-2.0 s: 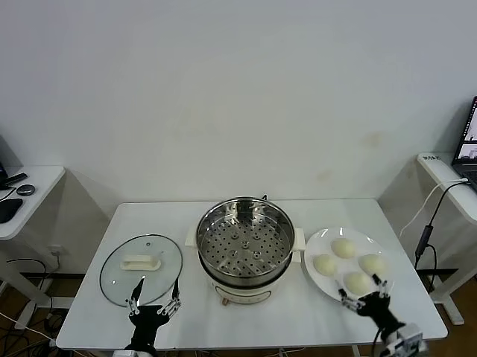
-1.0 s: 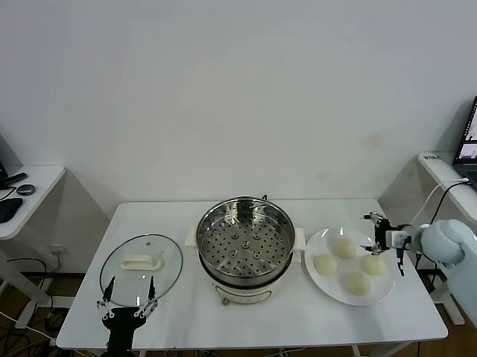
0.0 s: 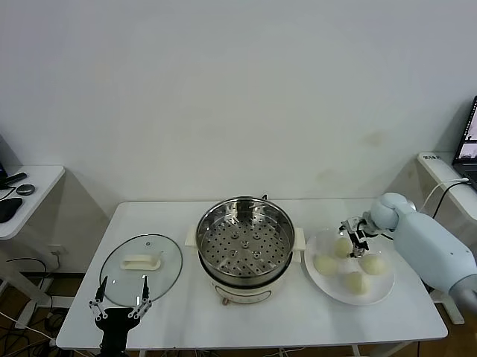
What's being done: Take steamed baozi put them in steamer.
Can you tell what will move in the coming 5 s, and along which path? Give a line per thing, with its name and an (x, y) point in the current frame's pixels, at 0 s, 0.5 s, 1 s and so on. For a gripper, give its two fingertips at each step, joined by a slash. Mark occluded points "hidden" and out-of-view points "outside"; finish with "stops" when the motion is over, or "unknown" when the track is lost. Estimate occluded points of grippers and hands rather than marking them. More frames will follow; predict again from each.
white steamed baozi: (344, 248) (344, 246) (344, 243) (308, 229) (273, 214) (249, 209) (244, 217) (241, 222) stops
left gripper: (107, 275)/(146, 275) (105, 274)/(144, 274) (104, 274)/(144, 273) (102, 271)/(142, 270) (99, 268)/(140, 267) (97, 267)/(138, 265) (95, 267)/(136, 266) (94, 266)/(135, 264) (96, 263)/(137, 262) (98, 260)/(139, 260) (98, 259)/(139, 259)
right gripper: (348, 257)/(338, 234) (347, 254)/(339, 237) (345, 249)/(340, 236) (312, 233)/(304, 221) (280, 217)/(269, 205) (259, 210)/(244, 200) (255, 217)/(236, 211) (256, 219)/(232, 208) (284, 228)/(261, 210) (328, 244)/(309, 220) (350, 259)/(335, 232)

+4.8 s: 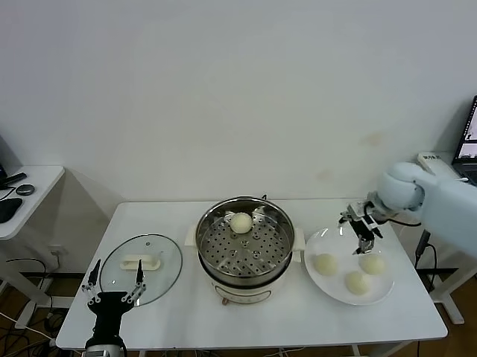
white steamed baozi: (325, 265) (325, 265) (325, 265) (326, 259) (318, 234) (294, 216) (257, 227) (226, 239) (220, 243) stops
left gripper: (100, 259)/(140, 259) (96, 260)/(137, 259) (94, 260)/(135, 260) (95, 259)/(136, 259) (100, 256)/(139, 256) (101, 253)/(141, 253) (97, 252)/(137, 251) (93, 250)/(133, 249) (93, 249)/(134, 248) (99, 248)/(139, 247) (103, 249)/(142, 249)
right gripper: (355, 254)/(338, 227) (343, 266)/(329, 240) (332, 272)/(321, 250) (330, 267)/(322, 250) (321, 240)/(315, 224) (297, 222)/(292, 205) (260, 234)/(255, 217) (228, 244)/(224, 228) (225, 249)/(220, 228) (271, 243)/(257, 215) (329, 248)/(311, 219)

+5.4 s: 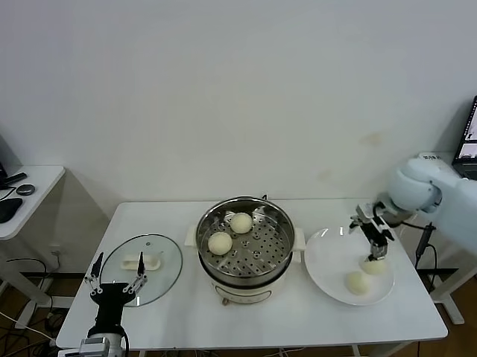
white steamed baozi: (358, 283) (358, 283) (358, 283) (358, 282) (355, 267) (330, 244) (274, 238) (246, 244) (246, 254) (247, 258) (247, 258)
left gripper: (103, 251)/(142, 251) (102, 254)/(142, 254) (101, 255)/(140, 255) (99, 256)/(139, 255) (99, 254)/(139, 253) (97, 252)/(137, 251) (92, 253)/(132, 251) (88, 254)/(128, 252) (87, 255)/(128, 253) (88, 253)/(129, 251) (93, 250)/(132, 249)
right gripper: (367, 261)/(349, 233) (372, 282)/(357, 253) (369, 291)/(357, 263) (362, 291)/(353, 269) (358, 274)/(352, 258) (336, 250)/(327, 235) (284, 241)/(270, 228) (258, 244)/(239, 236) (261, 251)/(236, 246) (277, 240)/(243, 230) (320, 240)/(292, 222)

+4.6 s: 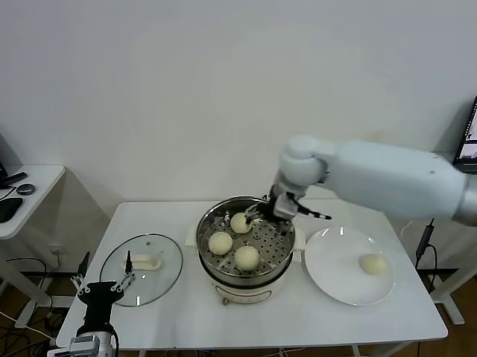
white steamed baozi: (373, 265) (373, 265) (373, 265) (373, 265) (374, 264) (371, 256) (340, 229) (284, 213) (270, 226) (266, 233) (266, 234)
left gripper: (89, 251)/(129, 250) (94, 250)/(134, 249) (98, 250)/(137, 249) (97, 251)/(136, 251) (97, 251)/(136, 250) (96, 249)/(136, 249) (96, 245)/(136, 245) (95, 242)/(135, 242) (93, 242)/(133, 241) (91, 242)/(131, 241) (89, 241)/(129, 240)
right gripper: (282, 234)/(247, 221) (334, 243)/(308, 222) (375, 255)/(358, 228) (384, 272)/(371, 245) (382, 275)/(372, 252) (377, 263)/(371, 247) (345, 234)/(341, 220) (290, 218)/(287, 203) (277, 230)/(273, 215) (272, 238)/(268, 221) (270, 238)/(265, 217)

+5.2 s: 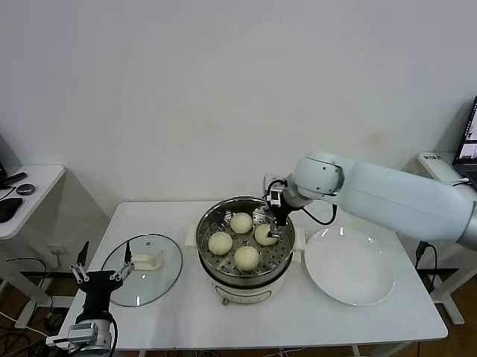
glass lid with cream handle: (141, 270) (141, 270) (141, 270) (141, 270) (141, 270) (141, 270) (136, 268) (131, 267) (120, 256) (141, 242) (191, 232)
left gripper: (88, 240)/(128, 240) (90, 241)/(130, 239) (93, 243)/(133, 242) (101, 247)/(131, 257) (129, 250)/(138, 269) (135, 242)/(136, 262) (131, 240)/(131, 257) (127, 238)/(126, 253) (113, 224)/(113, 238) (130, 207)/(131, 222) (181, 198)/(182, 212)
right gripper: (269, 237)/(264, 214) (266, 223)/(273, 193) (287, 218)/(306, 188) (359, 237)/(399, 232) (404, 263)/(447, 265) (410, 275)/(452, 278) (400, 276)/(441, 278) (389, 277)/(429, 279) (372, 278)/(410, 278) (357, 278)/(392, 276) (352, 280)/(385, 276)

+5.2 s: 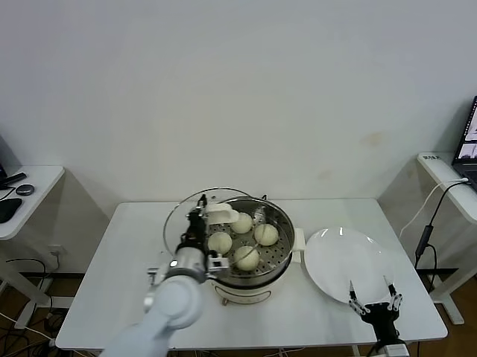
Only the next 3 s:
glass lid with cream handle: (213, 229) (224, 232) (236, 234) (244, 237) stops
left gripper: (203, 195)/(204, 209) (216, 198)/(216, 212) (228, 201)/(228, 215) (234, 206)/(237, 220) (218, 215)/(235, 229) (201, 225)/(233, 238) (161, 261)/(197, 268)
right gripper: (351, 280)/(385, 276) (351, 281)/(384, 276) (351, 281)/(384, 277) (350, 282)/(383, 278) (348, 284)/(381, 279) (347, 286)/(379, 281) (335, 298)/(367, 290)

